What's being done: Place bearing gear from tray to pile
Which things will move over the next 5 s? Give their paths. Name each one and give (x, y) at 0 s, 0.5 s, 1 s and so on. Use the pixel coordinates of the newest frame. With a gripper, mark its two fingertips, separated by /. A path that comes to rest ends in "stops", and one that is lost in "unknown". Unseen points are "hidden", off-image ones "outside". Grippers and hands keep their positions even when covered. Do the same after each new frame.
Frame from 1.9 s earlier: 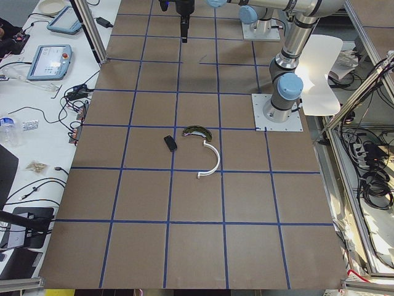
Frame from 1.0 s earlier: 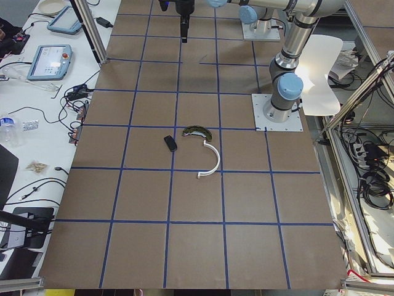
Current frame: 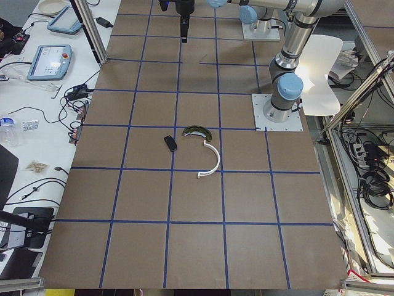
small black bearing gear: hidden hidden hidden hidden hidden (174, 34) (183, 51) (190, 62) (191, 65) (192, 67) (192, 69)
robot's left gripper: (185, 43)/(186, 30) (185, 43)/(186, 30) (185, 43)/(186, 30) (185, 42)/(186, 30) (185, 42)/(186, 30) (185, 42)/(186, 30) (185, 42)/(186, 30) (184, 42)/(186, 29) (184, 44)/(186, 31) (185, 65)/(186, 52) (187, 81)/(188, 70)
robot's right gripper: outside outside outside outside (172, 12)/(171, 11) (175, 38)/(175, 36) (185, 58)/(185, 56) (192, 66)/(193, 64) (193, 68)/(193, 64) (183, 55)/(184, 49) (178, 23)/(179, 17)

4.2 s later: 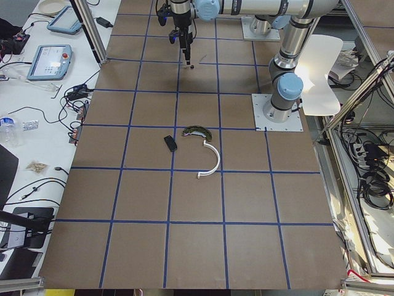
small black bearing gear: (192, 67) (192, 68) (193, 70) (193, 71) (192, 70) (189, 67) (186, 64) (186, 78) (187, 98) (189, 119) (192, 143)
robot's left gripper: (185, 52)/(187, 40) (185, 77)/(186, 65) (191, 79)/(190, 68) (193, 71)/(192, 61) (194, 73)/(193, 63) (193, 71)/(193, 67) (187, 65)/(187, 62) (182, 72)/(182, 69) (185, 93)/(185, 90) (190, 125)/(191, 121) (192, 141)/(193, 136)
robot's right gripper: (190, 65)/(190, 59) (179, 40)/(180, 34) (181, 10)/(180, 4) outside outside outside outside outside outside outside (186, 5)/(186, 3)

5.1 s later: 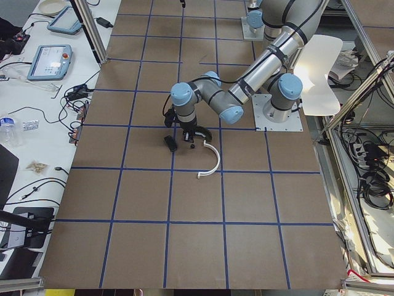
small black bearing gear: (183, 6) (187, 27) (190, 49) (194, 70) (194, 70) (194, 70) (194, 70) (194, 70) (194, 71) (195, 72) (192, 75)
robot's left gripper: (192, 142)/(193, 137) (189, 142)/(193, 128) (186, 118)/(190, 105) (185, 94)/(187, 81) (186, 60)/(185, 47) (189, 47)/(189, 35) (188, 56)/(188, 45) (196, 67)/(195, 57) (197, 74)/(196, 65) (196, 75)/(196, 68) (194, 71)/(194, 69)
robot's right gripper: (185, 8)/(186, 6) (185, 32)/(185, 31) (191, 54)/(193, 52) (195, 68)/(196, 66) (188, 64)/(192, 57) (183, 43)/(187, 36) (190, 13)/(193, 6) outside outside stops

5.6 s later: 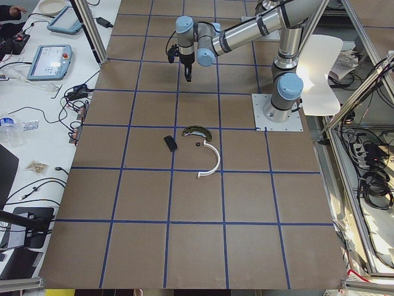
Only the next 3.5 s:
small black bearing gear: (188, 80) (191, 103) (195, 125) (198, 148) stops
robot's left gripper: (189, 81)/(190, 79) (195, 109)/(196, 106) (197, 137)/(198, 134) (198, 149)/(199, 145) (198, 152)/(200, 143) (192, 137)/(196, 122) (192, 90)/(194, 76) (201, 50)/(203, 38)

